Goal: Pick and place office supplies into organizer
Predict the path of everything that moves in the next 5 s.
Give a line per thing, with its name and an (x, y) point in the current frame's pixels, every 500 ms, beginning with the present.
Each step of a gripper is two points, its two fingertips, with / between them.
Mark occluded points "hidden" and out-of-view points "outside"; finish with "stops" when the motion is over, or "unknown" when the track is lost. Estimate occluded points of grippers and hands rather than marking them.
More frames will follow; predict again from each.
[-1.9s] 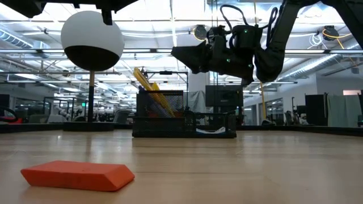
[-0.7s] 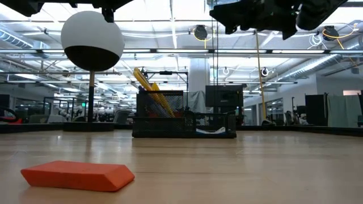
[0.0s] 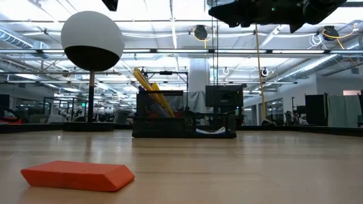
robot's left gripper: outside (150, 10)/outside (131, 10)/outside (96, 20)/outside (82, 20)/outside (62, 16)/outside outside outside outside outside outside
robot's right gripper: (213, 9)/(210, 11) (210, 17)/(209, 19) stops

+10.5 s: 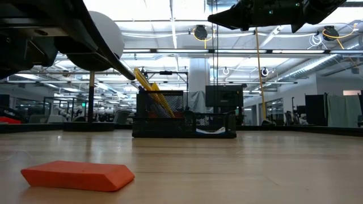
robot's left gripper: outside outside outside (53, 136)/(55, 135) (99, 127)/(108, 124) (175, 111)/(183, 108) (199, 99)/(207, 94) (229, 72)/(236, 66) (243, 73)/(250, 67) (239, 83)/(245, 77) (213, 68)/(218, 63)

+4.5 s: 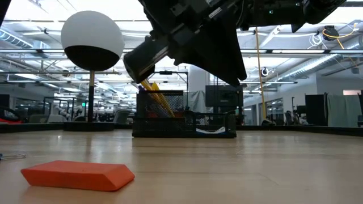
robot's left gripper: (239, 83)/(245, 77) (213, 68)/(218, 63) (187, 71)/(193, 67) (106, 96)/(115, 94) (98, 93)/(110, 90) (100, 92)/(104, 91) (111, 93)/(115, 92) (75, 92)/(74, 91) (16, 88)/(16, 85) outside (21, 84)/(21, 80)

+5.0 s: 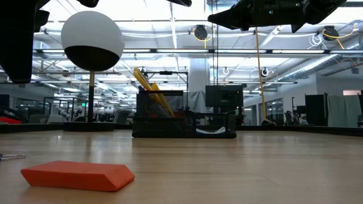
robot's left gripper: (21, 84)/(21, 80) (41, 84)/(43, 81) (43, 80)/(45, 75) (29, 80)/(30, 75) (21, 73)/(21, 66) (21, 72)/(21, 64) (27, 74)/(27, 60) (27, 79)/(30, 54) (4, 78)/outside outside outside

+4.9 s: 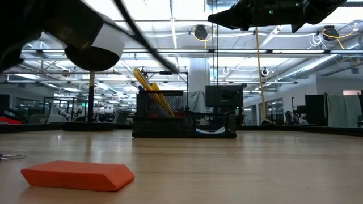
blue binder clip: (5, 157) (5, 157) (5, 157) (5, 157) (5, 157) (6, 156) (10, 148) (37, 155) stops
robot's left gripper: outside outside (1, 160)/(7, 165) outside outside outside (33, 122)/(33, 122) (100, 88)/(101, 88) (74, 83)/(74, 79) (57, 81)/(24, 71) (45, 82)/outside

